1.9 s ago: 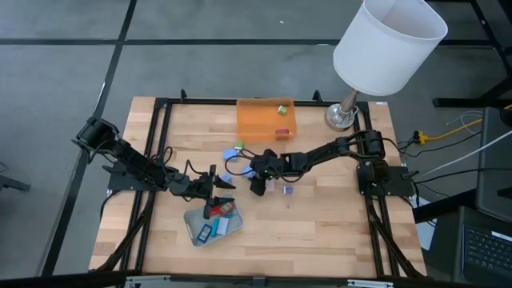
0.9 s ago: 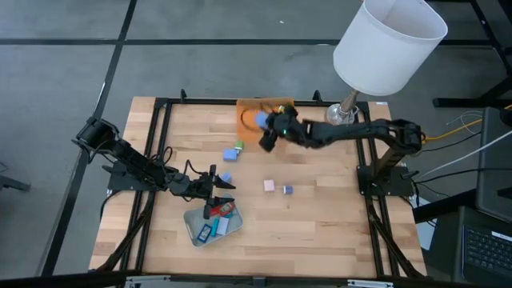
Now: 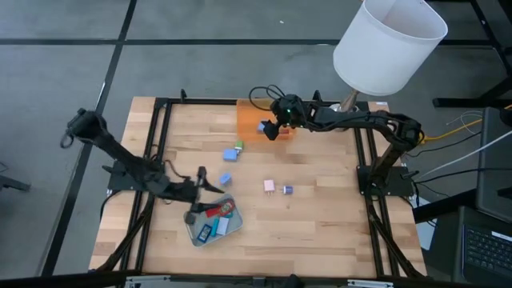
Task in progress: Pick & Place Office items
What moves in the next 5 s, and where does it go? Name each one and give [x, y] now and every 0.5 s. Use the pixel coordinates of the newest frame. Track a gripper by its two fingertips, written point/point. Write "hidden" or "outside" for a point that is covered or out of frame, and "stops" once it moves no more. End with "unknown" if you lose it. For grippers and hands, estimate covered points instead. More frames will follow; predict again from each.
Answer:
robot's left gripper: [226, 193]/[223, 205] [189, 202]/[182, 216] [186, 219]/[177, 230] [180, 224]/[170, 235] [166, 216]/[155, 225] [171, 222]/[160, 229] stops
robot's right gripper: [262, 122]/[271, 111] [257, 125]/[265, 113] [255, 125]/[263, 113] [254, 126]/[262, 114] [252, 129]/[260, 117] [249, 139]/[255, 125] [254, 161]/[258, 146] [279, 179]/[279, 163] [287, 197]/[286, 181] stops

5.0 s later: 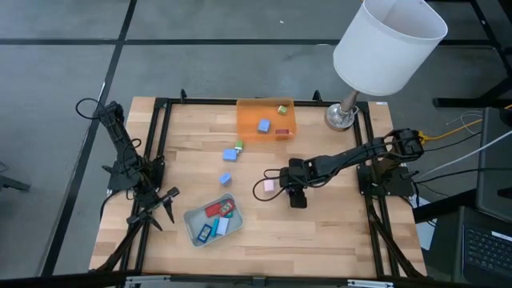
small purple and white charger: hidden hidden [249, 145] [250, 130] [255, 109] [257, 104] [250, 110] hidden hidden hidden [255, 119]
robot's right gripper: [289, 193]/[289, 182] [288, 191]/[288, 185] [257, 164]/[258, 157] [249, 133]/[251, 127] [253, 112]/[256, 107] [260, 110]/[263, 105] [250, 114]/[252, 109] [252, 118]/[255, 113] [251, 120]/[255, 111] [247, 123]/[251, 114] [239, 164]/[237, 154]

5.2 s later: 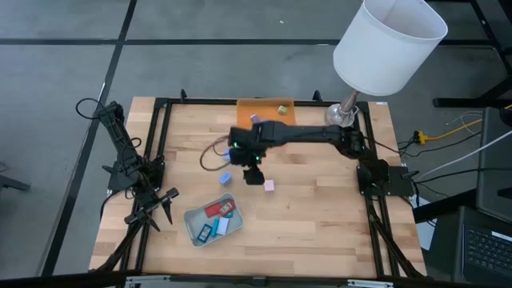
robot's right gripper: [245, 178]/[243, 167] [265, 168]/[269, 156] [278, 167]/[288, 162] [265, 176]/[276, 172] [265, 185]/[277, 183] [266, 187]/[278, 184] [265, 188]/[277, 185] [264, 186]/[275, 184] [266, 185]/[273, 184] [259, 180]/[265, 178] [248, 135]/[254, 133]

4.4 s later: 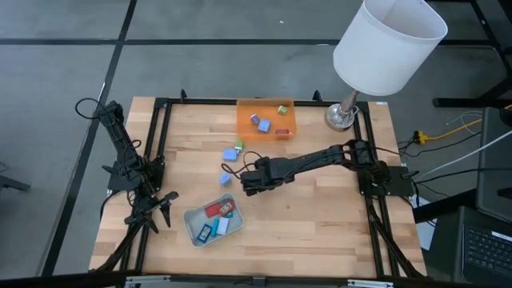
robot's right gripper: [264, 183]/[270, 181] [247, 145]/[253, 143] [256, 116]/[262, 114] [252, 116]/[264, 114] [230, 129]/[241, 126] [227, 149]/[238, 147] [225, 162]/[235, 159] [218, 172]/[221, 159] [240, 169]/[238, 156] [246, 173]/[240, 164] [239, 178]/[233, 170]

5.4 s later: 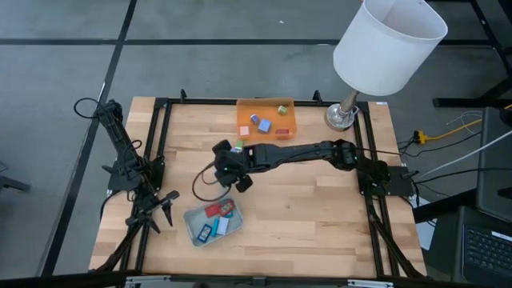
robot's left gripper: [171, 227]/[161, 234] [172, 227]/[161, 234] [167, 228]/[155, 235] [157, 221]/[144, 228] [168, 215]/[156, 224] [188, 188]/[182, 199] [197, 167]/[198, 177] [213, 168]/[217, 177] [220, 169]/[225, 180] stops
robot's right gripper: [226, 172]/[220, 164] [217, 174]/[219, 164] [213, 159]/[217, 150] [211, 158]/[215, 148] [211, 158]/[215, 148] [205, 155]/[208, 145] [221, 138]/[224, 123] [253, 135]/[259, 120] stops

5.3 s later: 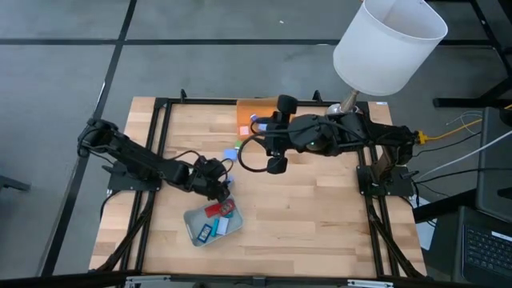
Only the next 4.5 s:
blue charger: [228, 181] [230, 182] hidden hidden [215, 161] [216, 161] [217, 160] [219, 158] [220, 158] [222, 150]
grey bin of erasers: [214, 220] [220, 221] [233, 222] stops
robot's left gripper: [223, 170]/[231, 181] [225, 175]/[233, 186] [223, 178]/[230, 186] [226, 177]/[229, 182] [227, 156]/[230, 162] [215, 158]/[216, 166] [220, 153]/[221, 160] [223, 153]/[223, 161] stops
robot's right gripper: [254, 137]/[256, 122] [253, 139]/[256, 124] [253, 143]/[255, 128] [253, 143]/[255, 128] [251, 144]/[252, 129] [231, 158]/[231, 143] [226, 164]/[226, 150] [225, 163]/[225, 149] [223, 162]/[223, 149] [223, 156]/[223, 148]

